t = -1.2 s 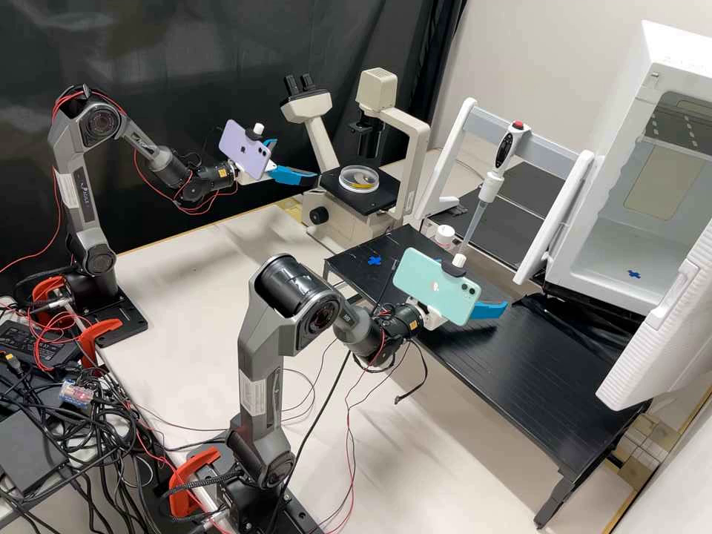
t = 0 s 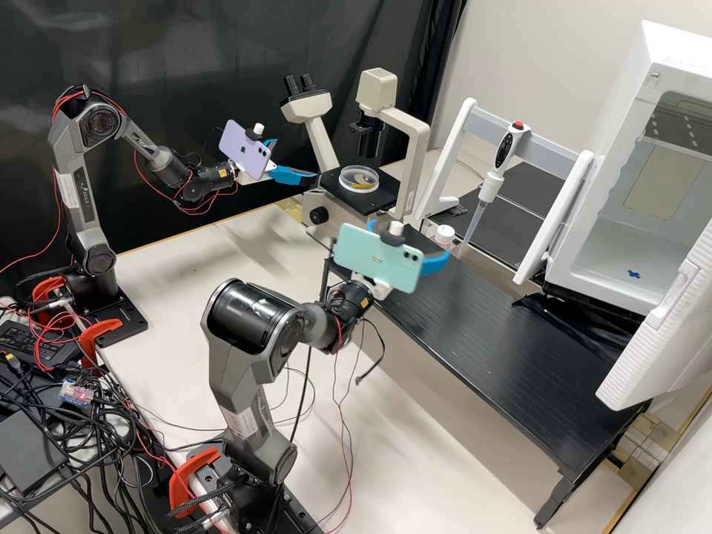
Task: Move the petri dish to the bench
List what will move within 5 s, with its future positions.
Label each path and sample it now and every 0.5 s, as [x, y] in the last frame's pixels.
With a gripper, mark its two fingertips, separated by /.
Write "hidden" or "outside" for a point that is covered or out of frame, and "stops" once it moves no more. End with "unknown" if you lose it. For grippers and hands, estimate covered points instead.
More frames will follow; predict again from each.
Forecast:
robot's right gripper: [452, 259]/[389, 227] [402, 196]/[337, 183] [394, 184]/[330, 174] [388, 177]/[326, 169] [387, 165]/[329, 158] [382, 188]/[329, 171] [371, 193]/[340, 183] [370, 194]/[339, 184] [371, 196]/[340, 187] [375, 200]/[344, 190] [378, 205]/[347, 195]

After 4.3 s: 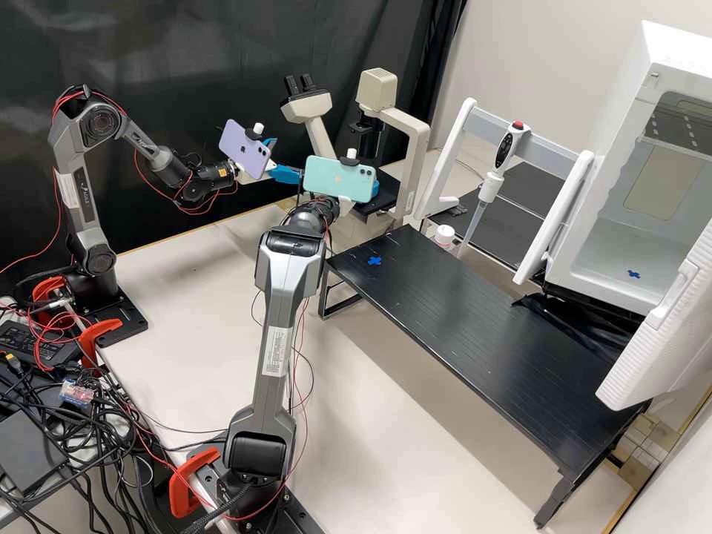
clear petri dish: [359, 178] [360, 188] [360, 198] [360, 226] [383, 257] [385, 263] stops
robot's right gripper: [374, 198]/[343, 189] [377, 202]/[346, 192] [381, 207]/[349, 197] [378, 229]/[343, 217] [400, 266]/[366, 249] [416, 270]/[356, 240] [414, 251]/[350, 223] [424, 238]/[354, 199] [427, 249]/[361, 209] [442, 268]/[381, 238] [468, 253]/[405, 228]

